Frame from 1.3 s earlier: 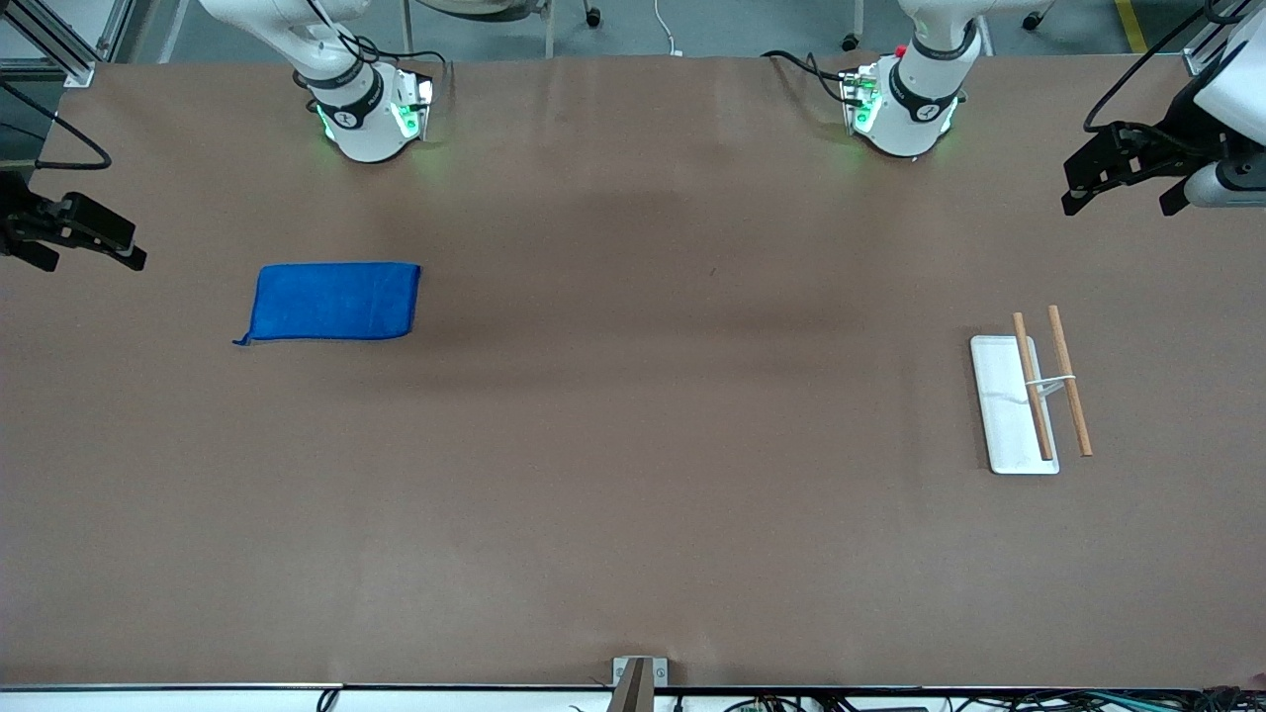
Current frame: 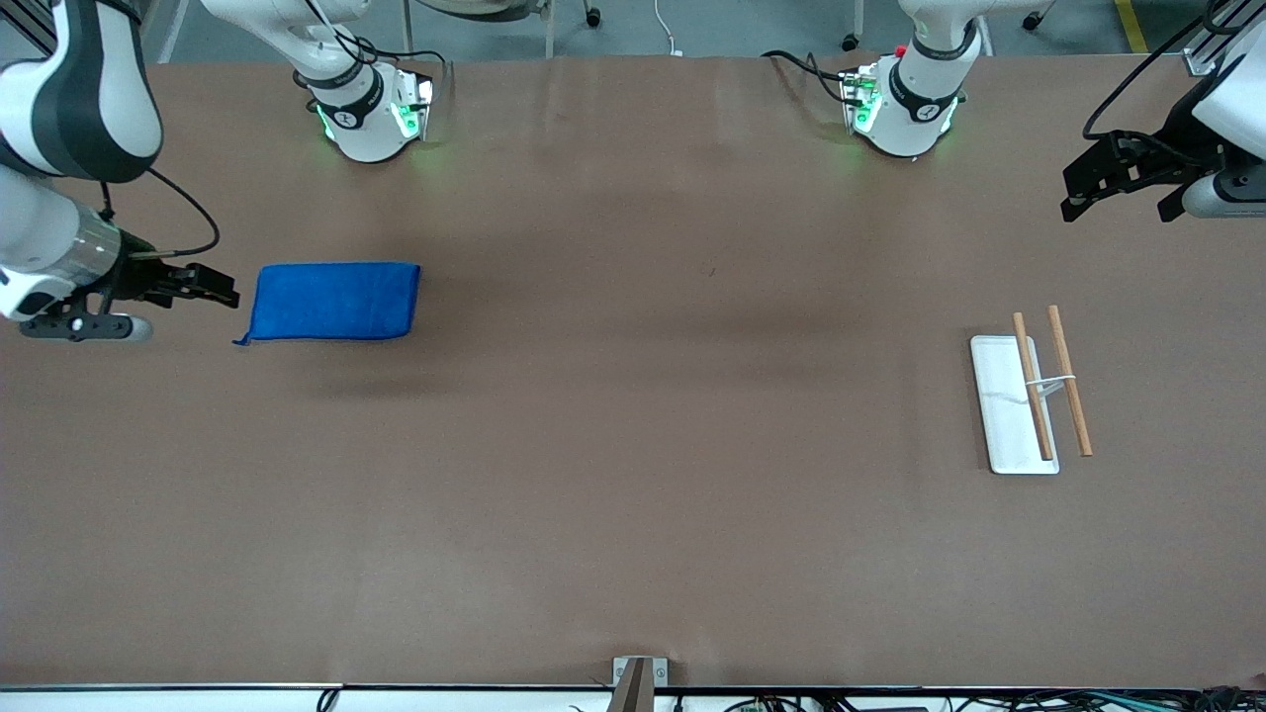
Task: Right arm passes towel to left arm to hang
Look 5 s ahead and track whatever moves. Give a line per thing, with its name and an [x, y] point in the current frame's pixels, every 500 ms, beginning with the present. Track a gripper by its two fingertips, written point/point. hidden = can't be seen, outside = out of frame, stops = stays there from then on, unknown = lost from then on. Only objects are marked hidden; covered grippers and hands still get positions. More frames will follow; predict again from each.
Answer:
robot's right gripper: [172, 301]/[233, 301] [233, 297]/[287, 297] [270, 312]/[321, 310] [282, 323]/[332, 319] [289, 328]/[337, 324] [279, 324]/[325, 320] [286, 314]/[329, 311] [319, 309]/[362, 309] [317, 308]/[359, 308] [331, 310]/[349, 310] [333, 303]/[340, 303]

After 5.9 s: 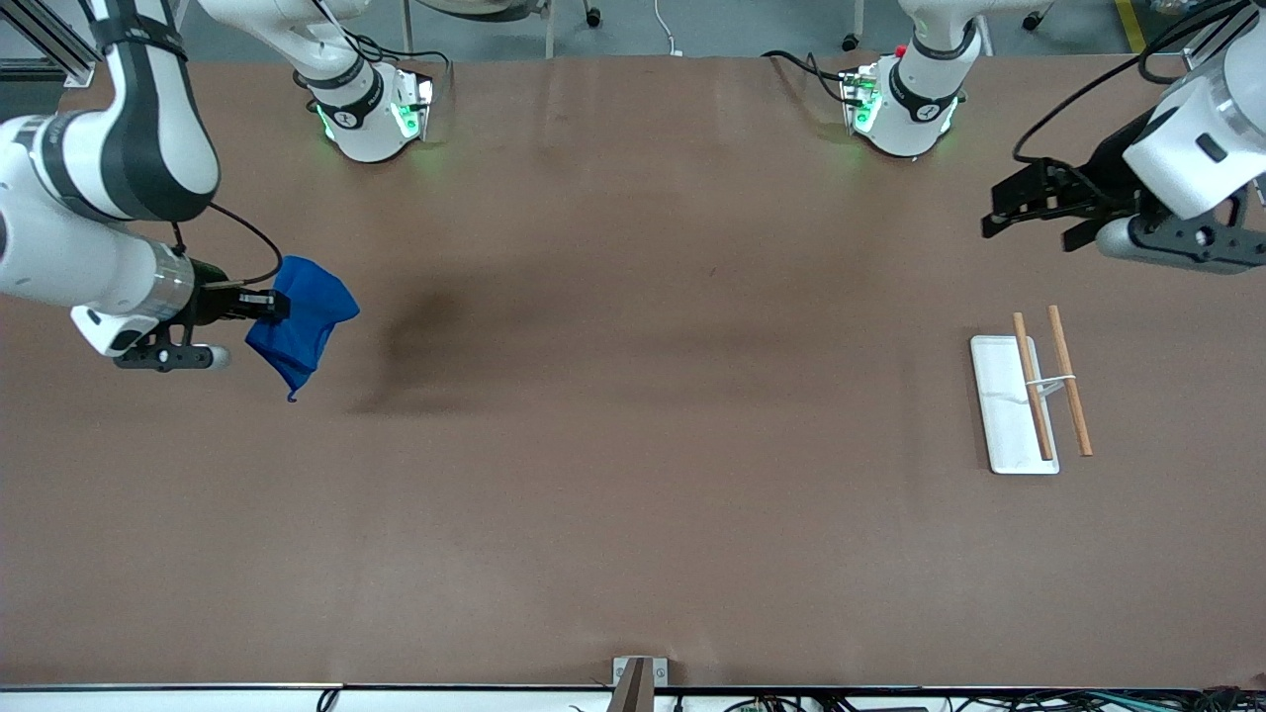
blue towel: [301, 320] [362, 309] [423, 297] [485, 286] [542, 263] [591, 241] [613, 227] [628, 223] [643, 219] [650, 218] [657, 225]
robot's left gripper: [986, 231]/[1060, 244] [895, 261]/[940, 285] [817, 288]/[832, 302] [752, 277]/[747, 289] [689, 270]/[677, 271] [672, 278]/[660, 274] [662, 255]/[647, 249] [669, 232]/[653, 222] [690, 219]/[673, 207] [685, 215]/[672, 205] [688, 220]/[688, 220]
robot's right gripper: [274, 314]/[283, 314] [292, 317]/[300, 317] [391, 295]/[398, 293] [468, 281]/[474, 279] [549, 266]/[554, 264] [576, 241]/[579, 239] [604, 222]/[608, 219] [628, 215]/[631, 213] stops

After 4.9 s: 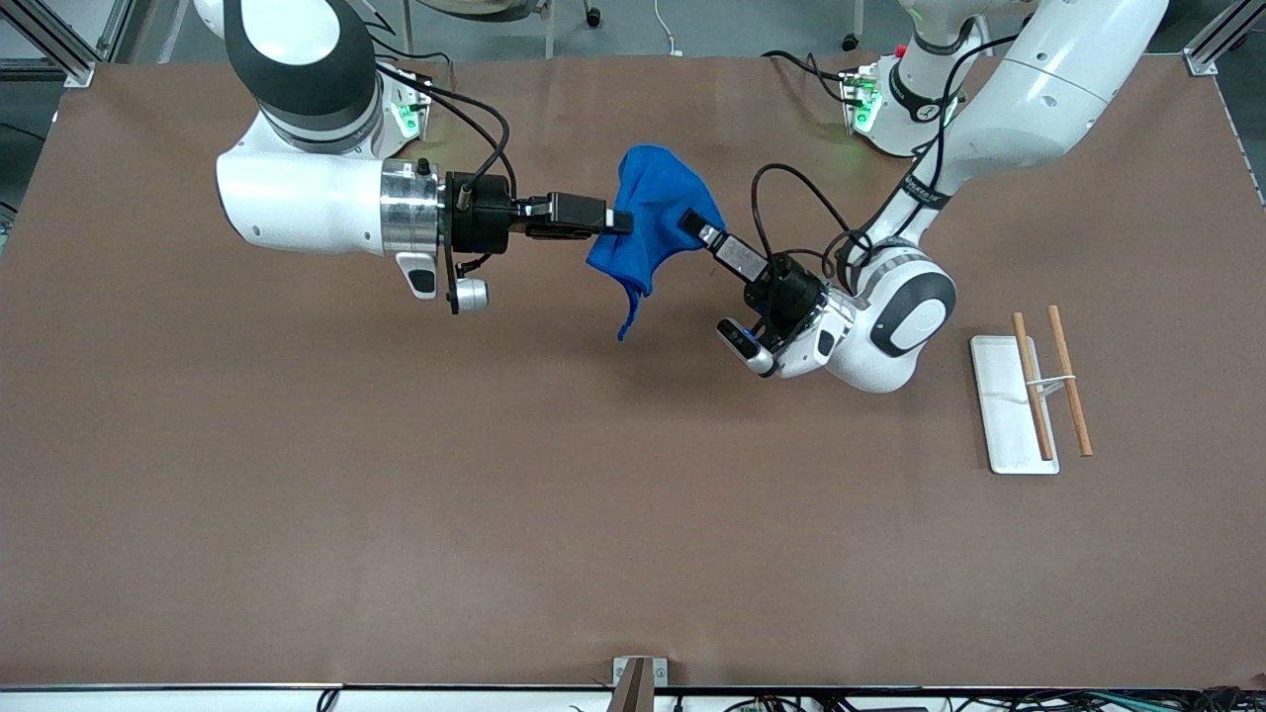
blue towel: [653, 218] [666, 244] [821, 318] [880, 341] [933, 361] [986, 380] [1041, 392] [1063, 387] [1068, 383] [1062, 382] [1046, 383]
robot's left gripper: [682, 214]/[681, 213] [703, 246]/[703, 245] [791, 269]/[790, 269] [870, 316]/[871, 316] [954, 360]/[954, 359] [1011, 372]/[1012, 371] [1098, 371]/[1099, 370] [1151, 365]/[1152, 365] [1153, 355]/[1154, 354] stops
robot's right gripper: [632, 222]/[636, 221] [630, 224]/[636, 222] [560, 277]/[585, 273] [397, 345]/[430, 351] [191, 366]/[242, 382] [79, 332]/[139, 345] [42, 285]/[109, 296] [52, 292]/[122, 301] [72, 308]/[144, 313] [80, 311]/[152, 315] [85, 312]/[157, 317]

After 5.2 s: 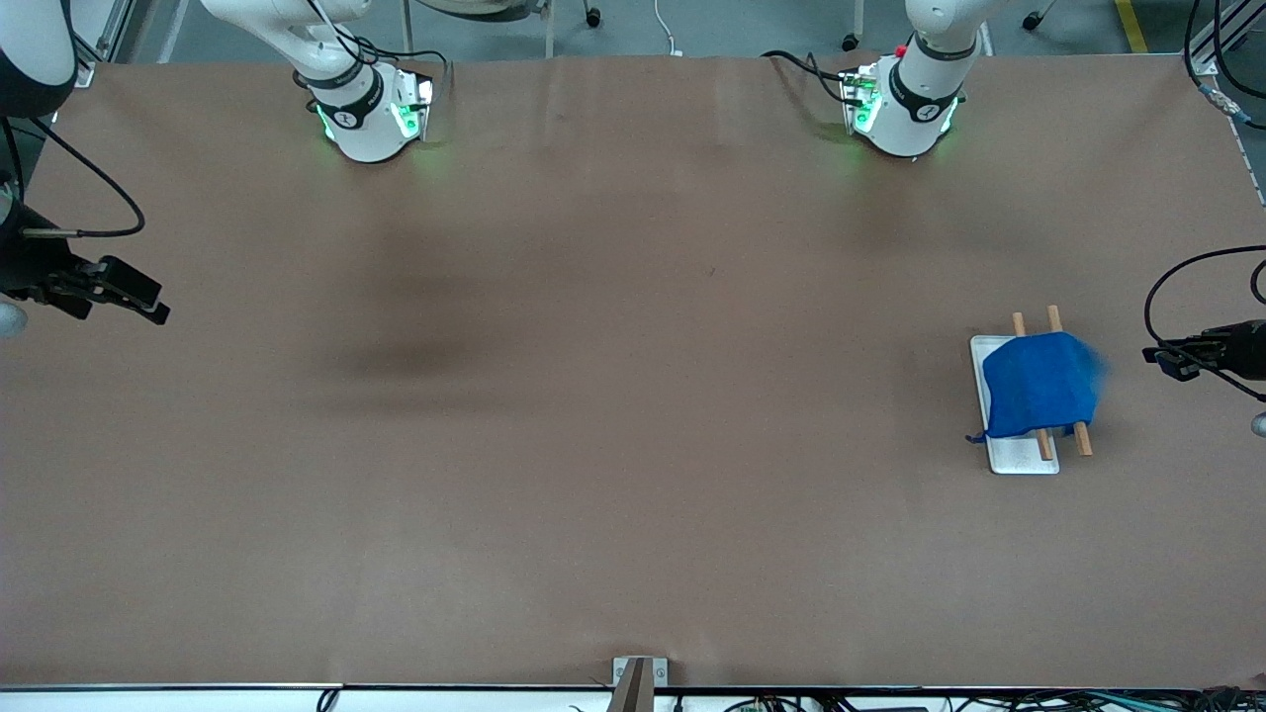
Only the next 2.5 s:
robot's left gripper: [1147, 355]/[1159, 349] [1174, 372]/[1228, 356] [1197, 377]/outside [1179, 348]/[1264, 349] [1156, 306]/[1247, 302] [1091, 266]/[1178, 266]

